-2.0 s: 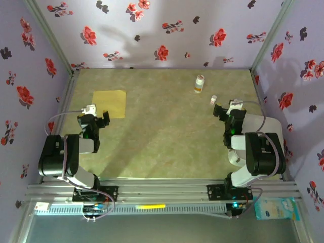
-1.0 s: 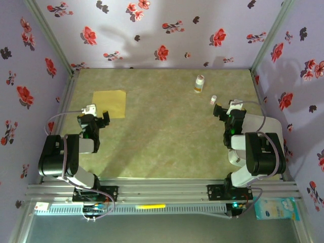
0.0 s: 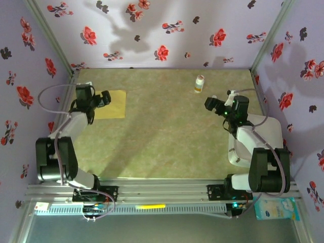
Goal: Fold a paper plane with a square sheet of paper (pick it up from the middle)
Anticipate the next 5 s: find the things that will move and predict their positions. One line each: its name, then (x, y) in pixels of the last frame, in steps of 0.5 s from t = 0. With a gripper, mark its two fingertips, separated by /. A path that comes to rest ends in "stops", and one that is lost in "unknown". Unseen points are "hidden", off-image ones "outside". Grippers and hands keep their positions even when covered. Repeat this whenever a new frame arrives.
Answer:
yellow square paper sheet: (108, 104) (108, 104) (109, 104) (116, 110) (133, 122) (139, 127) (139, 127) (148, 132) (150, 133) stops
robot's left gripper: (88, 99)/(105, 94) (100, 102)/(115, 96) (106, 109)/(119, 102) (116, 113)/(129, 107) (136, 130)/(150, 124) (127, 120)/(143, 116) (129, 127)/(146, 126) (138, 132)/(155, 133) (141, 128)/(158, 128) (141, 129)/(157, 128) (142, 131)/(158, 130)
robot's right gripper: (208, 100)/(222, 104) (190, 105)/(200, 111) (183, 108)/(192, 115) (181, 112)/(191, 119) (178, 117)/(188, 124) (176, 117)/(189, 123) (178, 114)/(193, 118) (191, 108)/(206, 113) (190, 114)/(205, 120) (183, 117)/(198, 123) (181, 119)/(195, 125)

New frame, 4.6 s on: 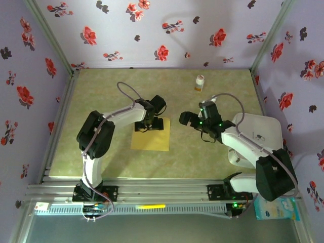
yellow square paper sheet: (151, 134) (151, 134) (151, 134) (151, 133) (153, 132) (161, 131) (168, 130) (173, 130) (170, 131) (167, 132) (165, 133)
robot's left gripper: (141, 129)/(158, 128) (142, 131)/(158, 131) (143, 131)/(158, 131) (145, 131)/(156, 130) (150, 129)/(154, 129) (159, 121)/(164, 120) (173, 122)/(177, 120) (169, 129)/(173, 127) (160, 131)/(168, 128) (156, 129)/(164, 127) (154, 131)/(161, 130)
robot's right gripper: (182, 118)/(197, 123) (180, 120)/(194, 125) (179, 121)/(194, 126) (179, 121)/(194, 126) (183, 119)/(198, 125) (192, 113)/(207, 120) (188, 111)/(201, 119) (185, 110)/(194, 116) (185, 110)/(195, 117) (183, 114)/(193, 122) (179, 116)/(188, 123)

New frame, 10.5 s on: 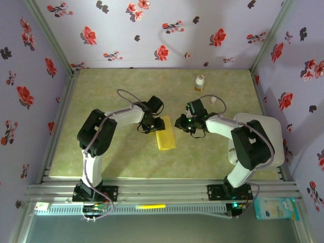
robot's left gripper: (153, 131)/(161, 130) (153, 132)/(161, 130) (153, 132)/(161, 130) (153, 131)/(161, 129) (149, 124)/(158, 122) (161, 123)/(162, 123) (165, 127)/(165, 127) (161, 133)/(161, 133) (162, 133)/(162, 133) (160, 138)/(160, 138) (161, 135)/(161, 135)
robot's right gripper: (176, 126)/(178, 127) (170, 128)/(170, 128) (168, 128)/(168, 128) (168, 130)/(168, 130) (169, 130)/(169, 130) (170, 130)/(170, 130) stops

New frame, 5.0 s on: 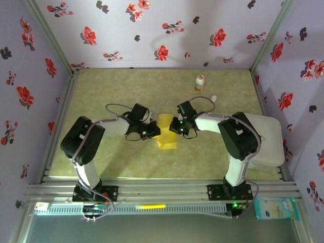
robot's left gripper: (161, 135)/(161, 135) (160, 141)/(160, 141) (160, 137)/(160, 137) (161, 144)/(161, 144) (160, 144)/(160, 144) (164, 142)/(164, 142) (161, 149)/(161, 149) (160, 136)/(160, 136) (162, 124)/(162, 124) (161, 127)/(161, 127) (162, 123)/(162, 123)

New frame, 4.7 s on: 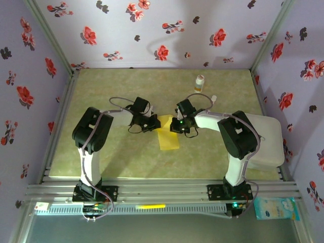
robot's left gripper: (161, 127)/(161, 127) (161, 121)/(161, 121) (160, 121)/(160, 121) (160, 119)/(160, 119) (157, 115)/(157, 115) (155, 110)/(155, 110) (162, 126)/(162, 126) (156, 123)/(156, 123) (158, 119)/(158, 119) (161, 121)/(161, 121) (156, 113)/(156, 113)

